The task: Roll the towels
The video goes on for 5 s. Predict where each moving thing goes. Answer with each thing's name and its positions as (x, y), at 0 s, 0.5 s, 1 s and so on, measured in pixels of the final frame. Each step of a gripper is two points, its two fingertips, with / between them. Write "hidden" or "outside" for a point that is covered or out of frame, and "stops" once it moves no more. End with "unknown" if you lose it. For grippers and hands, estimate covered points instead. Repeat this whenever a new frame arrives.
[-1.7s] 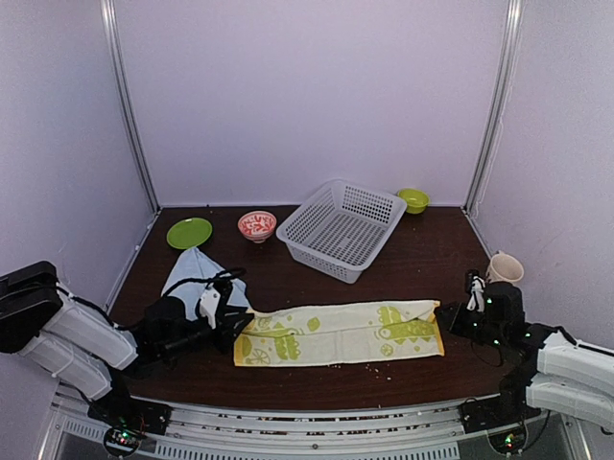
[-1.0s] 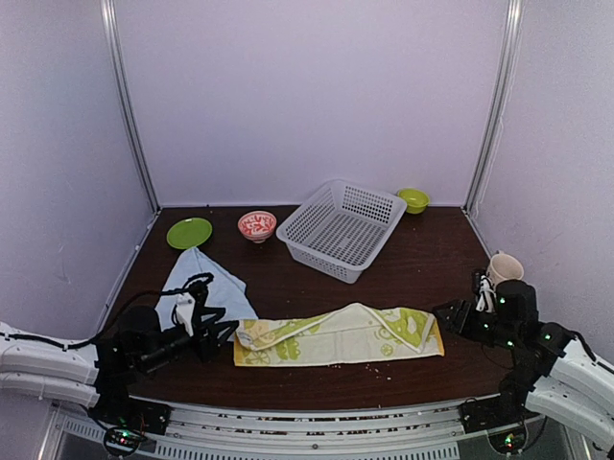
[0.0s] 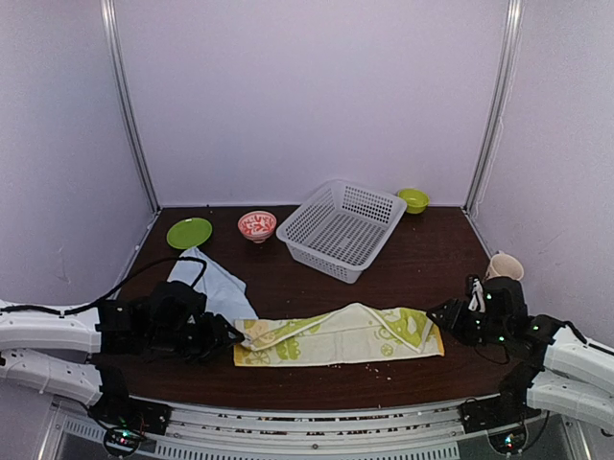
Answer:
robot's left gripper: (228, 349)/(243, 337) (240, 351)/(253, 338) (245, 347)/(250, 343) (248, 344)/(248, 343) (248, 344)/(249, 344) (248, 344)/(249, 343) (235, 333)/(236, 333) (230, 335)/(231, 335) (234, 341)/(234, 341) (231, 344)/(231, 344) (223, 354)/(236, 349)
robot's right gripper: (427, 313)/(441, 323) (425, 314)/(439, 324) (423, 320)/(436, 329) (419, 327)/(431, 337) (416, 339)/(427, 347) (421, 343)/(422, 344) (433, 336)/(434, 336) (439, 337)/(439, 337) (438, 338)/(438, 338) (439, 339)/(439, 339) (430, 339)/(448, 345)

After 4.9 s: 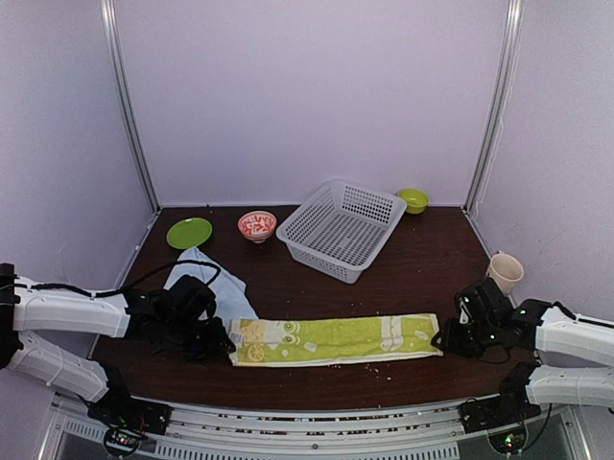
green and yellow patterned towel: (335, 340) (335, 340) (336, 338) (339, 334) (339, 333) (338, 333) (336, 333) (336, 333) (336, 333) (339, 334) (350, 334)
robot's left gripper: (227, 352)/(235, 348) (224, 318)/(237, 315) (255, 324)/(256, 324) (253, 324)/(254, 324) (248, 313)/(259, 312) (272, 345)/(278, 346) (269, 347)/(277, 349) (269, 339)/(278, 341) (266, 324)/(276, 326) (261, 326)/(271, 327) (260, 329)/(270, 330)
robot's right gripper: (432, 341)/(445, 345) (428, 311)/(441, 314) (414, 321)/(424, 323) (411, 305)/(426, 312) (421, 297)/(437, 302) (414, 331)/(428, 334) (427, 323)/(448, 329) (436, 333)/(455, 344) (434, 334)/(444, 341) (438, 340)/(438, 340) (462, 306)/(462, 306)

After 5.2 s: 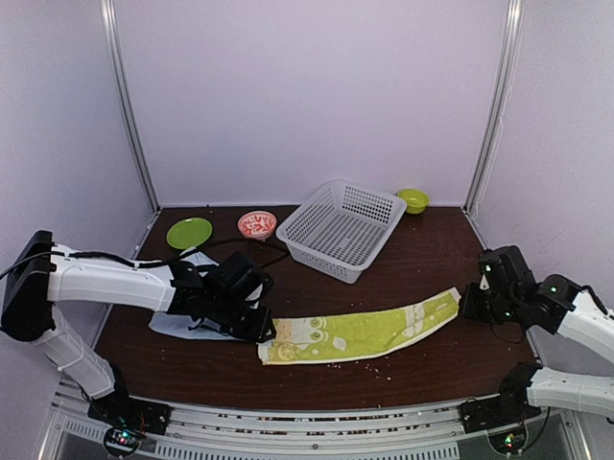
green and yellow patterned towel: (357, 333) (350, 333) (342, 334) (328, 335) (317, 337) (314, 339) stops
robot's left gripper: (265, 333)/(275, 335) (274, 331)/(284, 333) (267, 331)/(276, 332) (242, 326)/(252, 326) (226, 335)/(236, 335) (223, 337)/(233, 337) (223, 339)/(233, 339) (246, 331)/(258, 331) (248, 332)/(266, 328) (257, 329)/(267, 327) (263, 318)/(264, 317)
robot's right gripper: (461, 302)/(462, 302) (413, 298)/(413, 298) (395, 289)/(395, 289) (332, 300)/(333, 300) (292, 319)/(293, 319) (280, 325)/(281, 324) (258, 344)/(279, 336) (335, 311)/(355, 308) (343, 315)/(365, 312) (352, 304)/(373, 302) (352, 305)/(373, 303)

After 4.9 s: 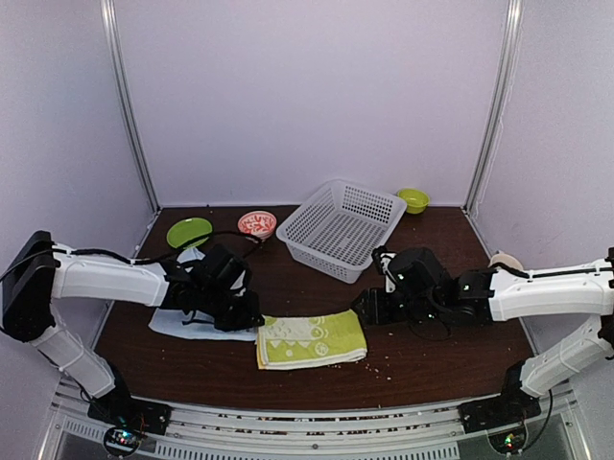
green and yellow patterned towel: (311, 340) (311, 338) (312, 338) (313, 338) (314, 338) (316, 338) (319, 339) (320, 339) (321, 340) stops
robot's left gripper: (262, 322)/(262, 322) (268, 316)/(269, 316) (253, 314)/(268, 312) (256, 311)/(271, 311) (266, 304)/(279, 304) (271, 314)/(284, 315) (283, 306)/(294, 306) (285, 328)/(288, 328) (284, 328)/(287, 328) (285, 329)/(289, 330) (286, 336)/(291, 337)
robot's right gripper: (353, 305)/(373, 303) (350, 312)/(370, 309) (348, 332)/(361, 330) (366, 348)/(379, 345) (335, 311)/(344, 310) (351, 317)/(358, 318) (340, 320)/(349, 320) (360, 357)/(367, 357) (367, 354)/(384, 352) (374, 342)/(388, 347) (382, 345)/(383, 345)

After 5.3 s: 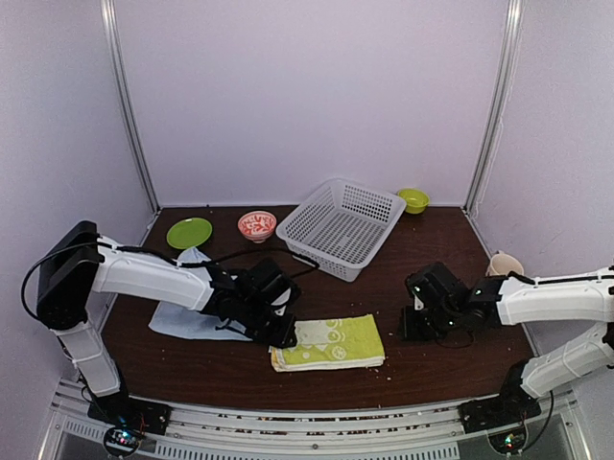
green and yellow patterned towel: (326, 343) (326, 343) (330, 343) (338, 341) (343, 341) (334, 342) (327, 343) (323, 344) (321, 345) (322, 345) (327, 345)
robot's left gripper: (290, 342)/(295, 343) (287, 333)/(294, 334) (285, 333)/(292, 335) (290, 333)/(296, 334) (296, 336)/(302, 337) (298, 336)/(304, 338) (300, 340)/(304, 341) (301, 346)/(302, 346) (303, 346)/(303, 346) (301, 330)/(307, 332) (315, 317)/(321, 317)
robot's right gripper: (398, 330)/(400, 330) (377, 341)/(390, 344) (378, 345)/(378, 345) (392, 324)/(392, 324) (382, 330)/(382, 330) (363, 336)/(363, 336) (350, 341)/(351, 341) (345, 342)/(345, 342) (339, 350)/(343, 350) (329, 348)/(348, 347) (338, 337)/(354, 336)

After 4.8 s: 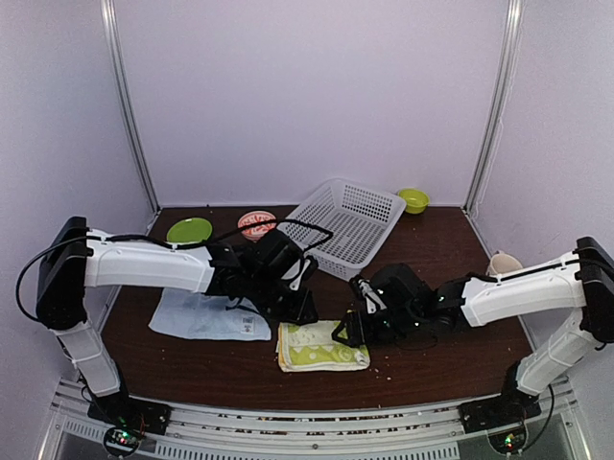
robot's left gripper: (311, 319)/(317, 320) (319, 313)/(325, 314) (304, 326)/(310, 327) (292, 336)/(297, 337) (288, 343)/(290, 343) (291, 344)/(292, 344) (290, 344)/(294, 344) (321, 315)/(326, 316) (344, 328)/(346, 328) stops
robot's right gripper: (333, 337)/(352, 336) (343, 342)/(358, 341) (376, 331)/(392, 333) (381, 346)/(388, 349) (381, 340)/(381, 340) (358, 334)/(358, 334) (349, 352)/(349, 352) (345, 351)/(346, 351) (345, 350)/(345, 350) (345, 344)/(355, 344) (340, 360)/(348, 359)

